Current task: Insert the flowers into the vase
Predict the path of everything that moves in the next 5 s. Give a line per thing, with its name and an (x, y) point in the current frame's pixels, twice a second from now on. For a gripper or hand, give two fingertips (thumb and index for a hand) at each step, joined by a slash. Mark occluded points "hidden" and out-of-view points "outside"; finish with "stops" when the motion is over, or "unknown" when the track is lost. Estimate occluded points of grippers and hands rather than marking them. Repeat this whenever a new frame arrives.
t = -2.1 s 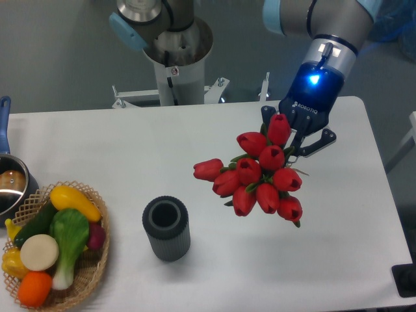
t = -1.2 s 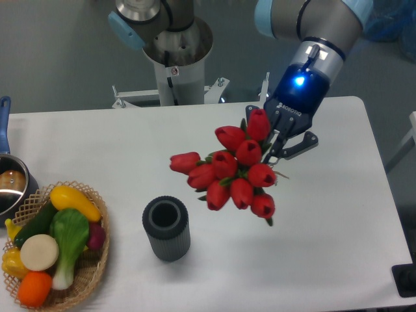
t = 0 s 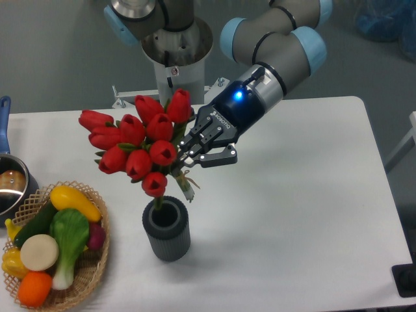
red tulip bouquet: (141, 141) (135, 142) (139, 150) (145, 161) (144, 169) (141, 179) (140, 184) (140, 188) (141, 193) (141, 194) (143, 197)
gripper: (171, 171)/(165, 165) (157, 174)/(152, 168) (160, 178)/(155, 173) (164, 188)/(160, 182) (161, 191)/(157, 185) (157, 198)/(153, 192) (157, 204)/(153, 198) (158, 208)/(154, 203) (158, 211)/(154, 205) (157, 209)/(153, 204) (159, 213)/(155, 208)

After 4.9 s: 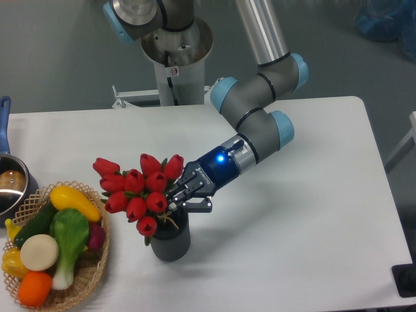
red tulip bouquet: (142, 196) (145, 200) (147, 201) (145, 202) (142, 208) (143, 210) (142, 207) (142, 207) (138, 202) (136, 211) (138, 221)
dark grey ribbed vase: (166, 229) (166, 229) (166, 229) (166, 229) (166, 229) (165, 228) (165, 228) (165, 228) (163, 222) (162, 230) (165, 239)
human hand: outside outside outside outside outside outside outside outside (188, 216)/(145, 229) (186, 226)/(145, 241) outside
gripper: (158, 212)/(154, 206) (160, 216)/(156, 211) (162, 217)/(158, 211) (163, 217)/(158, 210) (165, 219)/(158, 208) (171, 221)/(159, 205) (200, 224)/(173, 193) (246, 219)/(213, 192) (299, 204)/(262, 183) (367, 155)/(324, 145) (402, 75)/(359, 73)

